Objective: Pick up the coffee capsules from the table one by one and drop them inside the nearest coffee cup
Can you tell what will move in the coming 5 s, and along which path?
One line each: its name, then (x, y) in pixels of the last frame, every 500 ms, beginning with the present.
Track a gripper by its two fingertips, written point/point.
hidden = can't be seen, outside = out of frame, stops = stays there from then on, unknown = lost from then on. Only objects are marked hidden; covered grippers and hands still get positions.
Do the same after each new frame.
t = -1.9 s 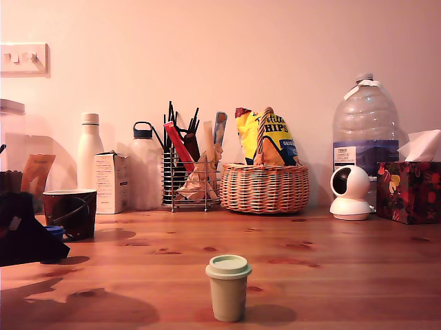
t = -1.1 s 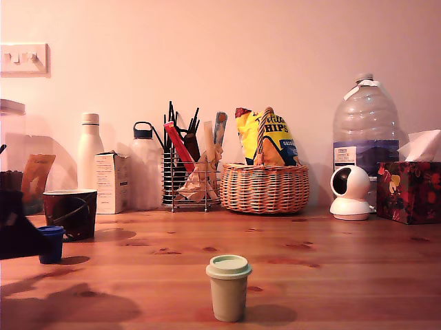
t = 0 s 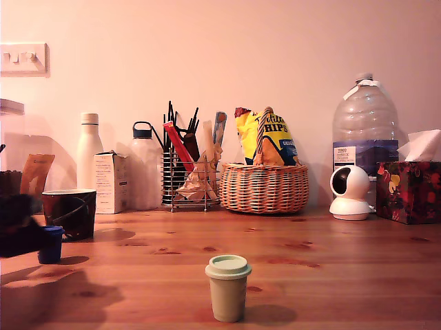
blue coffee capsule: (50, 245) (50, 245) (50, 245) (54, 227) (57, 210) (64, 182) (62, 148) (64, 157) (64, 167) hidden hidden
gripper: (17, 246)/(52, 244) (36, 248)/(70, 246) (41, 250)/(70, 249) (49, 249)/(63, 248) (55, 208)/(68, 207) (64, 176)/(77, 174) (61, 149)/(74, 147) (60, 162)/(73, 159) (60, 173)/(73, 171) (60, 173)/(74, 171) (52, 174)/(82, 170)

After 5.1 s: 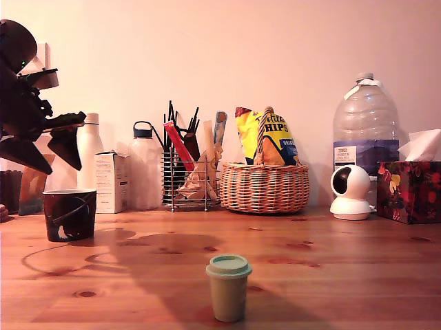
gripper: (56, 173)/(81, 169) (88, 110)/(89, 109) (110, 100)/(110, 100) (113, 131)/(113, 131) (96, 180)/(96, 180) (108, 202)/(108, 202) (110, 204)/(114, 203) (114, 227)/(124, 227) (163, 246)/(172, 250) (202, 257)/(211, 263) (230, 276)/(240, 286)

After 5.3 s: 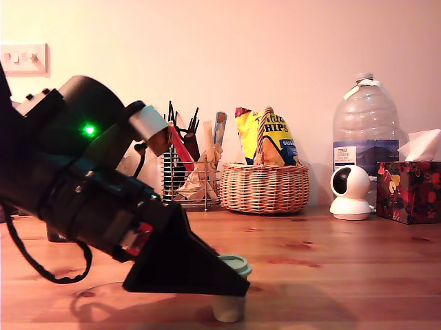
pale green coffee capsule: (229, 287) (229, 289) (232, 266) (226, 231) (174, 174) (113, 154) (61, 155) (49, 145) (54, 141) (63, 164) hidden
gripper: (240, 280)/(251, 290) (235, 295)/(244, 304) (236, 297)/(241, 302) (236, 233)/(242, 234) (174, 182)/(179, 180) (108, 158)/(116, 157) (52, 165)/(64, 163) (38, 149)/(51, 147) (51, 156)/(64, 154) (59, 176)/(71, 174) (56, 181)/(70, 178)

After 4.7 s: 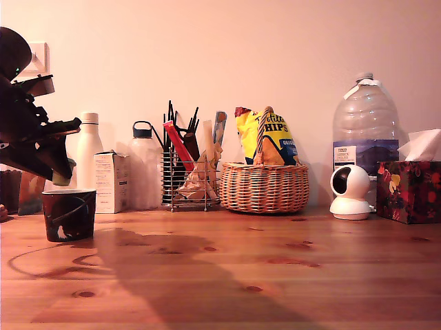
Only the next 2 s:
gripper: (57, 180)/(70, 178) (51, 182)/(74, 178) (46, 166)/(73, 161) (54, 95)/(57, 94) (28, 109)/(29, 109)

